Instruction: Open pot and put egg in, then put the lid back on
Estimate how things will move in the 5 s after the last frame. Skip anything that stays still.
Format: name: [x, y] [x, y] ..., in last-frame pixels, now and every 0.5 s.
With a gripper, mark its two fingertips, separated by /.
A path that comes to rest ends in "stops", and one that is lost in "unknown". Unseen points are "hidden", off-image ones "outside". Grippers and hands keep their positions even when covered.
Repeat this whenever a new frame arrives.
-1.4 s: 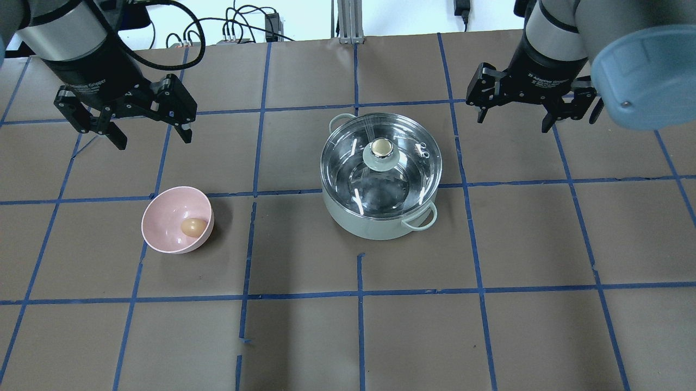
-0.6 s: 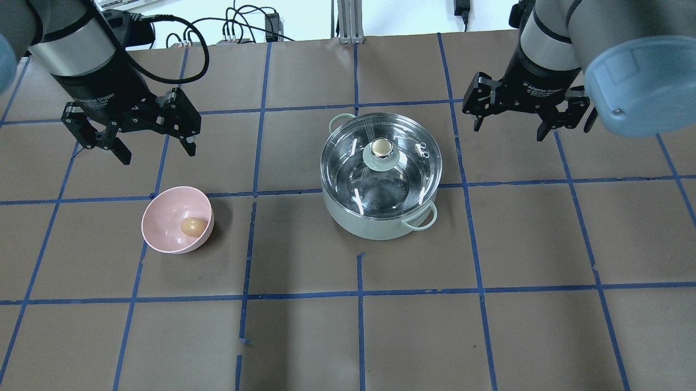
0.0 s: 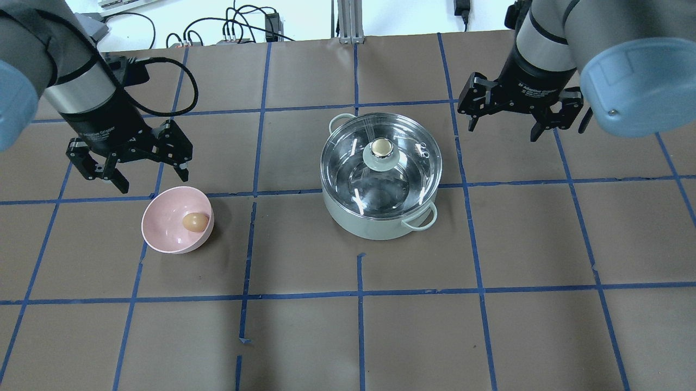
robot's left gripper: [129, 182]/[183, 172] [137, 203]/[183, 195] [149, 202]/[189, 197] [157, 208]/[196, 202] [158, 209]/[197, 203] [161, 217]/[200, 205] [161, 223]/[198, 204] [164, 229]/[198, 205] [169, 235]/[202, 210] stops
robot's right gripper: [473, 128]/[529, 140] [460, 128]/[514, 141] [459, 128]/[513, 141] [459, 129]/[512, 141] [460, 128]/[514, 140] [459, 127]/[513, 139] [417, 121]/[468, 133] [377, 123]/[424, 132] [356, 140]/[401, 147] [355, 145]/[399, 150] [365, 148]/[393, 151]

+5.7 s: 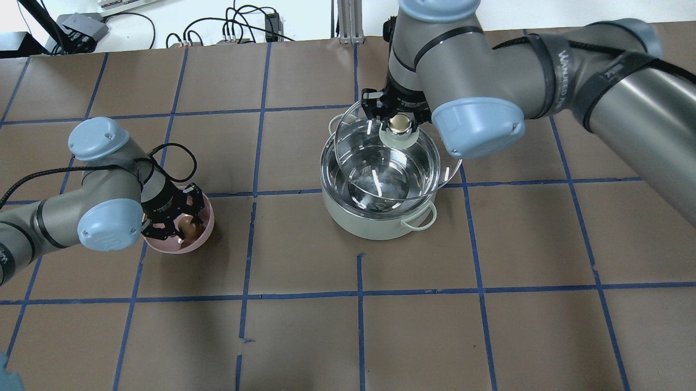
brown egg: [188, 228] [187, 221] [184, 200] [233, 180] [281, 161] [329, 143] [340, 155] [350, 167] [353, 175] [355, 181] [347, 176]
glass pot lid with knob: [398, 144] [452, 120] [495, 125] [500, 127] [505, 129] [510, 132] [511, 135] [512, 138] stops
robot's left gripper: [182, 232]/[197, 219] [179, 226]/[195, 213] [174, 201]/[191, 188] [203, 161]/[223, 150] [265, 147]/[287, 140] [319, 144]/[340, 141] [338, 153]/[360, 153] [340, 163]/[360, 165] [344, 169]/[364, 171] [345, 172]/[364, 175] [335, 160]/[370, 164]
robot's right gripper: [387, 126]/[413, 129] [446, 95]/[474, 99] [486, 103]/[514, 108] [487, 108]/[515, 113] [494, 109]/[523, 114] [499, 110]/[528, 114] [500, 115]/[529, 119] [501, 117]/[530, 120] stops

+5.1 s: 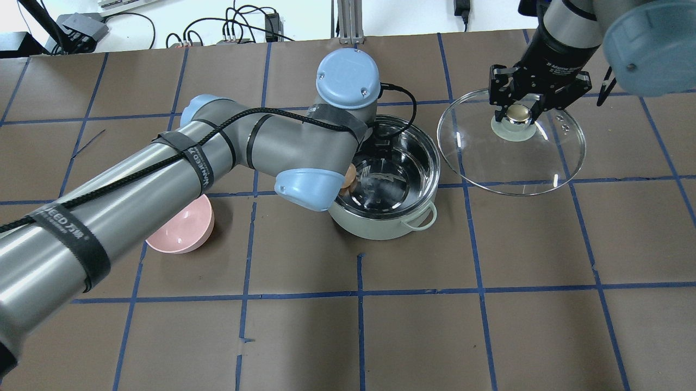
glass pot lid with knob: [511, 141] [511, 141] [511, 141] [510, 141] [509, 141] [507, 141] [502, 141] [461, 142] [400, 147] [380, 155] [365, 162]
robot's left gripper: [329, 154]/[370, 158] [263, 134]/[311, 129] [181, 123]/[236, 114] [132, 112]/[193, 108] [135, 117]/[195, 114] [123, 120]/[184, 120] stops
robot's right gripper: [500, 121]/[529, 124] [500, 121]/[528, 124] [500, 120]/[528, 124] [499, 120]/[527, 124] [497, 120]/[526, 123] [496, 120]/[525, 124] [494, 120]/[523, 123] [451, 120]/[479, 124] [384, 123]/[410, 127] [367, 134]/[393, 137] [352, 142]/[377, 145]

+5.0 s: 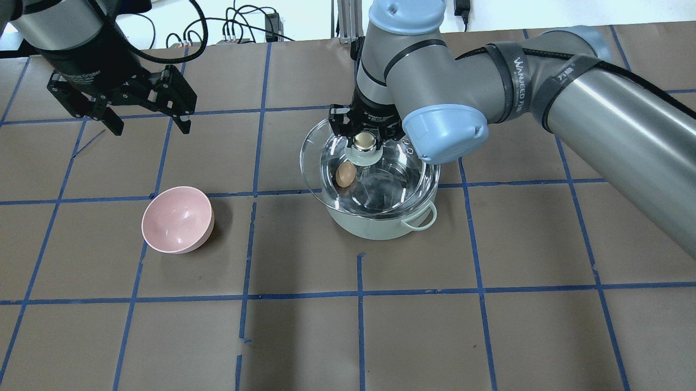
glass pot lid with knob: [364, 162] [370, 164] [379, 159] [384, 159] [384, 158] [382, 159] stops
robot's right gripper: [352, 142]/[377, 145] [356, 146]/[380, 147] [367, 141]/[391, 141] [372, 141]/[396, 142] [372, 139]/[396, 140] [370, 141]/[394, 142] [369, 143]/[393, 145] [370, 149]/[394, 150] [370, 147]/[396, 149] [363, 137]/[407, 140] [404, 100]/[451, 108]

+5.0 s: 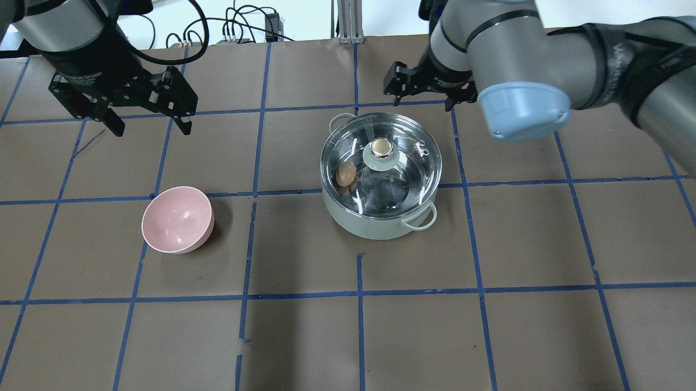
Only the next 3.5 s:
robot's right gripper: [399, 103]/[446, 110] [441, 92]/[492, 103] [447, 99]/[499, 110] [449, 99]/[501, 109] [452, 101]/[504, 111] [451, 101]/[503, 111] [451, 102]/[503, 112] [461, 110]/[514, 120]

